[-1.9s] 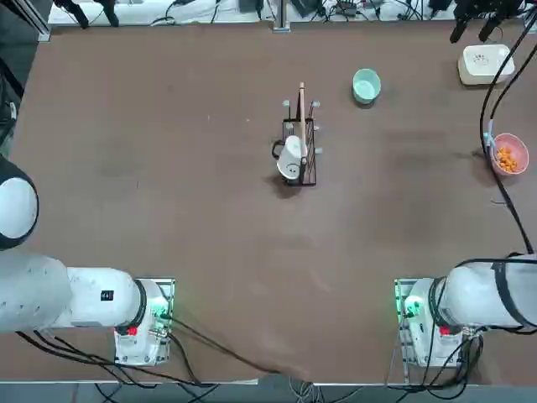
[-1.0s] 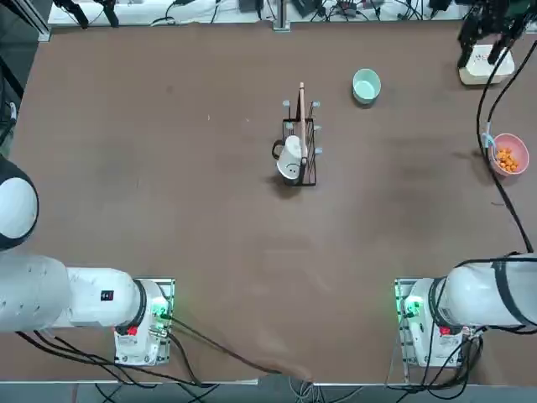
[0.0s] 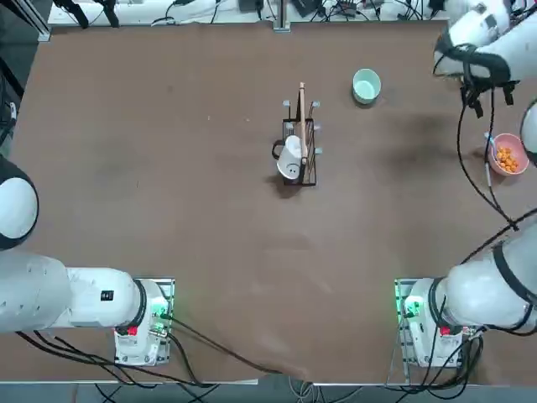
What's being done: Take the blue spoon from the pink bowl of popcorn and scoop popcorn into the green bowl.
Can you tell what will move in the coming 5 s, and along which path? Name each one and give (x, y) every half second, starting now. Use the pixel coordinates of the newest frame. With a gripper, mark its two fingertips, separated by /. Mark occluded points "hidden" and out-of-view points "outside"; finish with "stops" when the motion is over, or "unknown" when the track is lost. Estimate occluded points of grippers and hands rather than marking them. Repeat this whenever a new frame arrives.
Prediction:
right gripper: (480, 116)/(510, 104) (481, 126)/(506, 116) (481, 137)/(503, 127) (483, 142)/(499, 135) (487, 143)/(494, 140) (487, 143)/(493, 140) (486, 133)/(491, 131) (463, 105)/(468, 103) (429, 76)/(434, 74) (390, 68)/(395, 66) (363, 72)/(369, 71)

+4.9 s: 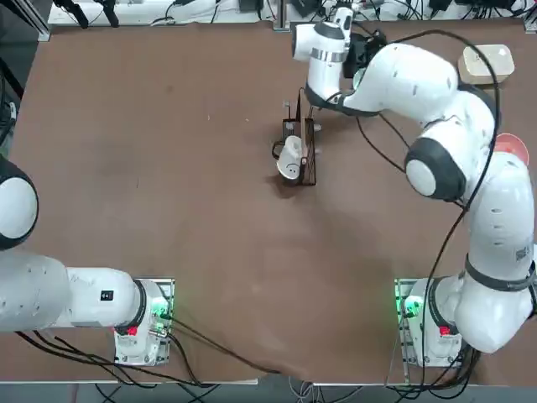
blue spoon: hidden hidden hidden hidden (395, 82) (445, 93) (482, 112) (486, 123) (490, 135) (494, 146) (493, 145)
right gripper: (365, 71)/(370, 71) (359, 72)/(364, 71) (362, 68)/(367, 66) (373, 62)/(378, 60) (391, 74)/(396, 72) (439, 86)/(444, 84) (477, 107)/(483, 103) (480, 116)/(493, 110) (482, 125)/(502, 117) (484, 133)/(512, 124) (461, 111)/(490, 110)

